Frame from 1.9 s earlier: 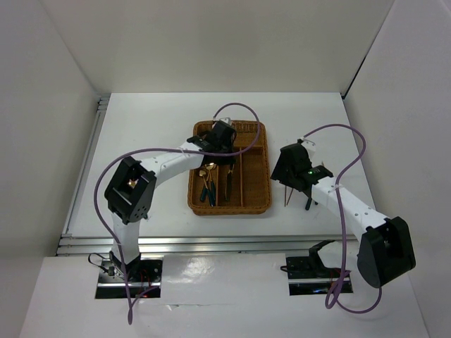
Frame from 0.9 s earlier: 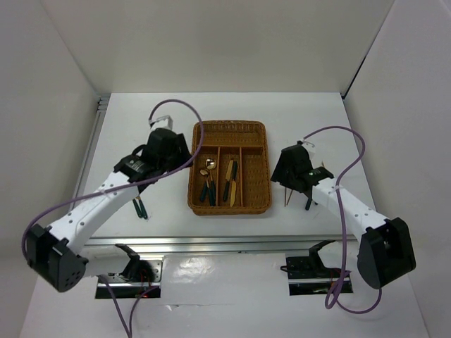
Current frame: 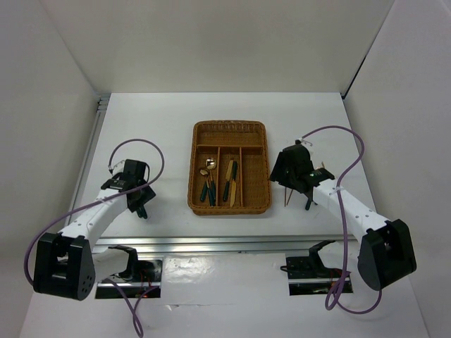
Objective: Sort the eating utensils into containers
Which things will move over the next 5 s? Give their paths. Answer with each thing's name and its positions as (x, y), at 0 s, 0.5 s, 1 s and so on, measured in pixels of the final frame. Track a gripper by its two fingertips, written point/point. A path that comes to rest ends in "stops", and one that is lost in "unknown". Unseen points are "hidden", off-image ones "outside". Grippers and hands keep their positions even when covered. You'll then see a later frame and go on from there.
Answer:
gold knife with green handle: (139, 198) (139, 198) (139, 197) (143, 193) (146, 190) (149, 187) (154, 190) (183, 169) (205, 171) (226, 177) (229, 180)
robot's left gripper: (139, 205)/(150, 197) (139, 207)/(150, 199) (139, 209)/(149, 202) (146, 203)/(149, 200) (149, 199)/(156, 195) (152, 197)/(156, 195) (155, 201)/(159, 200) (182, 174)/(186, 173) (220, 175)/(224, 175) (230, 179)/(234, 179) (224, 182)/(234, 182)
robot's right gripper: (272, 176)/(286, 181) (272, 175)/(285, 180) (272, 175)/(285, 180) (272, 177)/(286, 182) (272, 177)/(286, 182) (272, 177)/(286, 182) (272, 177)/(286, 182) (273, 176)/(287, 182) (280, 178)/(294, 184) stops

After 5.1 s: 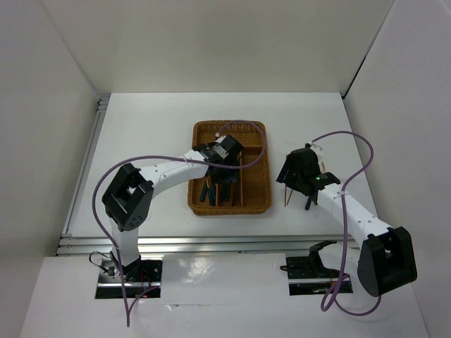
gold fork with green handle: hidden (131, 198) (131, 198) (131, 198) (131, 198) (133, 195) (141, 191) (173, 171) hidden (252, 169) (257, 174)
robot's left gripper: (222, 181)/(233, 181) (161, 181)/(178, 174) (136, 205)/(152, 194) (130, 214)/(143, 203) (134, 216)/(141, 209) (136, 213)/(139, 210) (144, 210)/(148, 207) (176, 188)/(180, 186) (228, 178)/(233, 177) (250, 187)/(255, 187) (251, 188)/(263, 187)
robot's right gripper: (280, 177)/(295, 184) (279, 178)/(293, 184) (278, 178)/(293, 184) (278, 178)/(293, 184) (278, 178)/(293, 184) (278, 178)/(293, 184) (278, 178)/(293, 184) (279, 178)/(293, 184) (289, 173)/(306, 183) (295, 176)/(312, 187) (297, 178)/(314, 190)

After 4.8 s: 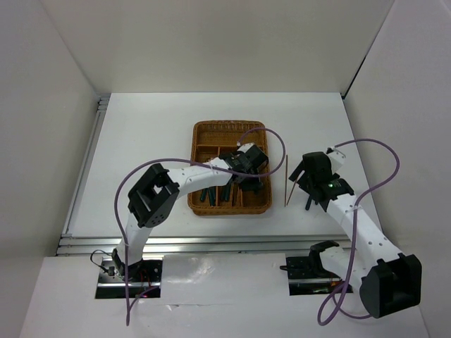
gold fork with green handle: (315, 187) (315, 187) (315, 187) (311, 184) (307, 180) (282, 164) (262, 161) (253, 173) (252, 178) stops
robot's left gripper: (254, 189)/(259, 188) (244, 179)/(260, 179) (226, 168)/(242, 168) (224, 168)/(239, 167) (224, 168)/(239, 167) (216, 169)/(231, 167) (208, 170)/(223, 168) (208, 169)/(223, 167) (204, 169)/(218, 167) (198, 168)/(212, 165) (198, 169)/(212, 166)
robot's right gripper: (296, 176)/(313, 188) (300, 182)/(315, 194) (299, 195)/(312, 206) (300, 198)/(306, 204) (300, 196)/(303, 198) (293, 168)/(296, 170) (252, 182)/(255, 183) (249, 184)/(260, 186) (294, 164)/(309, 173) (312, 192)/(322, 201) (312, 194)/(321, 201)

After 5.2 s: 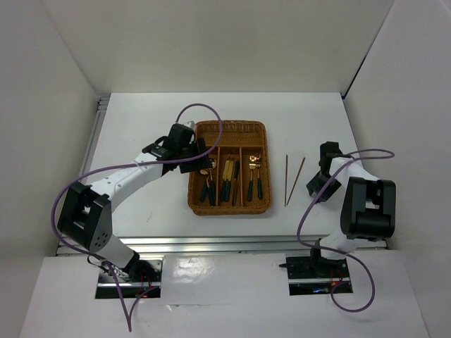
gold fork with green handle: hidden hidden hidden (266, 150) (258, 174) (255, 179) stops
robot's left gripper: (198, 169)/(212, 166) (198, 168)/(212, 165) (197, 167)/(211, 164) (188, 167)/(202, 164) (184, 166)/(199, 162) (182, 171)/(197, 168) stops
robot's right gripper: (312, 195)/(320, 201) (313, 195)/(316, 197) (310, 168)/(312, 170) (257, 170)/(261, 171) (255, 189)/(258, 190) (247, 185)/(259, 187) (284, 164)/(297, 170) (285, 178)/(293, 180) (283, 179)/(289, 181) (282, 171)/(287, 173) (286, 165)/(286, 165)

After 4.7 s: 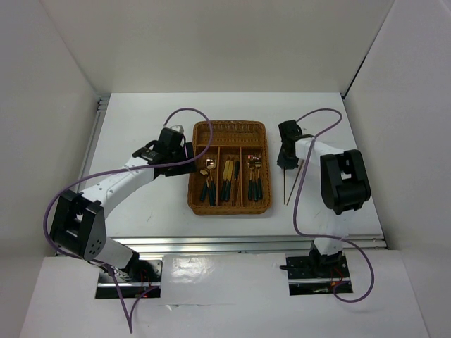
copper chopstick: (285, 178) (283, 173) (277, 164) (267, 156) (262, 163) (261, 163) (250, 151) (237, 134) (230, 131) (227, 141) (229, 144)
robot's left gripper: (180, 172)/(196, 169) (183, 172)/(198, 170) (219, 162)/(234, 165) (244, 164)/(256, 168) (257, 168)/(266, 171) (264, 171)/(265, 171) (265, 163)/(266, 163) (237, 143)/(238, 143) (229, 133)/(230, 135) (218, 139)/(219, 140) (212, 127)/(216, 140)
robot's right gripper: (283, 167)/(286, 168) (287, 166)/(287, 166) (275, 144)/(275, 144) (269, 141)/(269, 141) (263, 146)/(263, 146) (261, 147)/(261, 147) (261, 146)/(272, 149) (279, 134)/(301, 143) (285, 141)/(309, 150) (297, 156)/(319, 168) (294, 168)/(316, 180)

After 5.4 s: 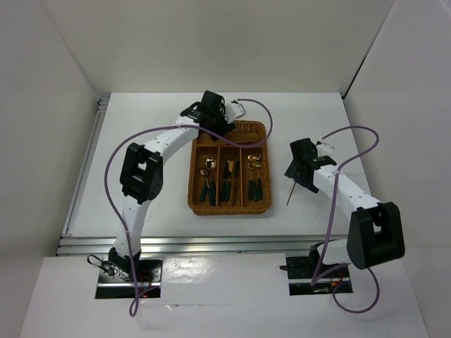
copper chopstick: (296, 181) (296, 181) (297, 181) (296, 178) (292, 167) (287, 152) (279, 150) (274, 148) (271, 148) (258, 144) (228, 133)
robot's left gripper: (212, 121)/(220, 134) (221, 96)/(236, 107) (221, 100)/(236, 111) (221, 102)/(236, 112) (235, 115)/(248, 124) (259, 131)/(268, 132) (269, 146)/(278, 144) (274, 149)/(279, 147) (277, 149)/(277, 149) (265, 138)/(266, 137) (230, 133)/(231, 134)
robot's right gripper: (294, 177)/(311, 187) (294, 173)/(306, 179) (300, 171)/(306, 174) (302, 161)/(303, 162) (302, 155)/(302, 155) (295, 134)/(296, 134) (285, 129)/(285, 130) (278, 128)/(278, 129) (277, 128)/(279, 129) (285, 116)/(300, 124) (293, 127)/(310, 135)

